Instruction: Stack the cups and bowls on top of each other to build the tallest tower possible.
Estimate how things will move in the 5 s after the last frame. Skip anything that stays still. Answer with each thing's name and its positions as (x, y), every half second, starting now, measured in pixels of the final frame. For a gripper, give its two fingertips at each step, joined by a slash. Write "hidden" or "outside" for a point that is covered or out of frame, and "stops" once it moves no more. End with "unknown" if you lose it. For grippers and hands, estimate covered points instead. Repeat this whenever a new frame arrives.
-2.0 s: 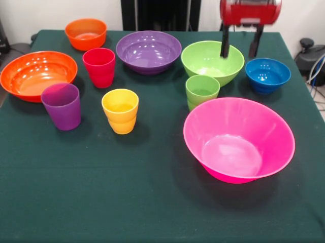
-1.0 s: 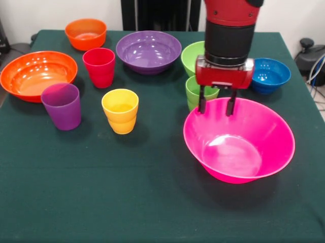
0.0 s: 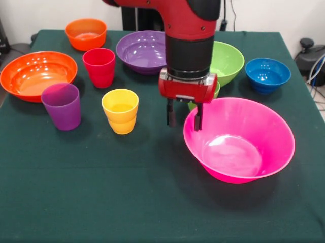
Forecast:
gripper: (196, 129)/(176, 126) (199, 140)/(180, 137) (204, 141)/(185, 139) (208, 142)/(189, 139) (209, 141)/(189, 139) (207, 140)/(187, 138) (200, 140)/(180, 138) (201, 137)/(180, 135) stops

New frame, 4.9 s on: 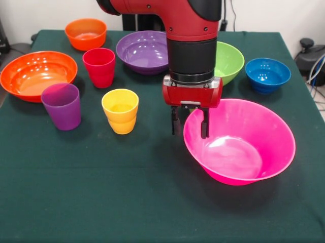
large pink bowl: (239, 142) (247, 142) (247, 143) (247, 143) (247, 143) (245, 143) (237, 145) (222, 153) (209, 163) (188, 173) (154, 183)
gripper: (203, 137)/(182, 135) (194, 136)/(194, 136) (194, 136)/(194, 136) (194, 137)/(194, 137) (195, 132)/(195, 132) (207, 120)/(207, 120) (214, 113)/(214, 113) (205, 115)/(205, 115) (194, 121)/(194, 121) (171, 128)/(171, 128) (134, 138)/(134, 138)

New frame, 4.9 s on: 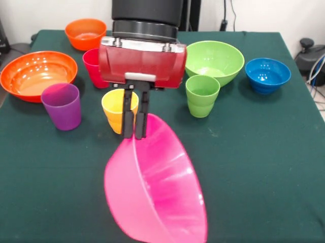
large pink bowl: (155, 183) (141, 183) (121, 184) (76, 179) (81, 179) (122, 182) (145, 187) (112, 182) (86, 174) (72, 173) (67, 179)
gripper: (138, 137)/(138, 137) (127, 143)/(127, 143) (107, 141)/(107, 141) (54, 131)/(54, 131) (62, 132)/(62, 132) (119, 135)/(119, 135) (141, 142)/(141, 142) (106, 136)/(106, 136) (83, 128)/(83, 128) (62, 123)/(62, 123) (54, 126)/(54, 126)

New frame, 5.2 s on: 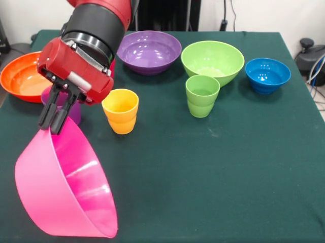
large pink bowl: (66, 181) (63, 187) (57, 185) (58, 186) (65, 187) (76, 183) (82, 180) (84, 177) (91, 176) (100, 176) (104, 177)
gripper: (53, 127)/(53, 127) (56, 136)/(56, 136) (39, 137)/(39, 137) (34, 140)/(34, 140) (49, 138)/(49, 138) (88, 136)/(88, 136) (106, 135)/(106, 135) (110, 130)/(110, 130) (120, 129)/(120, 129) (136, 131)/(136, 131) (142, 133)/(142, 133)

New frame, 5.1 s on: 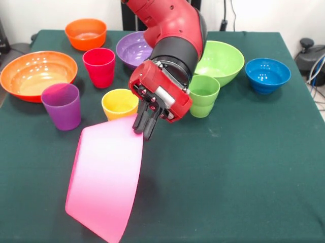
large pink bowl: (105, 177) (109, 178) (112, 180) (122, 186) (143, 209) (143, 217) (144, 218) (144, 218) (145, 216) (147, 211) (145, 207)
gripper: (144, 134)/(144, 134) (151, 138)/(151, 138) (156, 144)/(156, 144) (173, 155)/(173, 155) (167, 174)/(167, 174) (160, 179)/(137, 176) (160, 181)/(136, 178) (160, 181)/(136, 178) (161, 180)/(137, 176) (162, 173)/(139, 171) (159, 169)/(136, 168)

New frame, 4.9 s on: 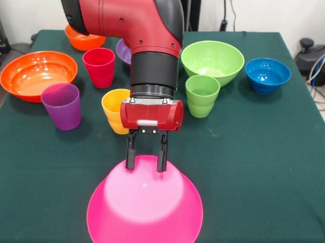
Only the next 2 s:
large pink bowl: (145, 208) (148, 202) (154, 194) stops
gripper: (159, 170)/(136, 168) (162, 164)/(140, 162) (171, 154)/(149, 153) (180, 144)/(158, 143) (183, 125)/(159, 123)

